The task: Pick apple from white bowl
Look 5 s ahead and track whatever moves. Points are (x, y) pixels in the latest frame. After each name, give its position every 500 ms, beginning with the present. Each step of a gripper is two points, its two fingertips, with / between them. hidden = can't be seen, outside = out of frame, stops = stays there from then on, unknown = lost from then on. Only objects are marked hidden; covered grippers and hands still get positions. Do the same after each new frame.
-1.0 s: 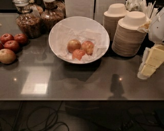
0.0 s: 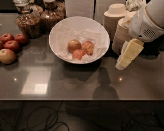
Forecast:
robot gripper with yellow fingers: (119, 67)/(117, 33) (105, 60)/(104, 29) (101, 60)/(100, 29) (87, 55)/(87, 26) (77, 49)/(77, 24) (71, 47)/(72, 25) (69, 48)/(71, 29) (69, 50)/(71, 33) (69, 52)/(71, 36) (68, 55)/(71, 39) (68, 55)/(71, 41)

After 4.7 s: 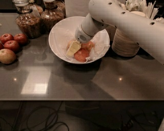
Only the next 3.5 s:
red-yellow apple: (74, 47) (73, 47) (73, 48) (73, 48) (74, 48) (74, 48) (74, 42) (72, 36)
red apple: (82, 55) (82, 55) (83, 55) (83, 55) (84, 56) (85, 56) (82, 57) (78, 57)
white paper liner: (81, 46) (82, 46) (82, 46) (83, 46) (83, 47) (84, 47) stops
robot gripper with yellow fingers: (68, 56)/(71, 40) (69, 55)/(71, 41) (69, 54)/(71, 42) (69, 55)/(72, 42) (70, 55)/(72, 42) (70, 55)/(73, 43) (70, 49)/(72, 36) (69, 42)/(70, 30)

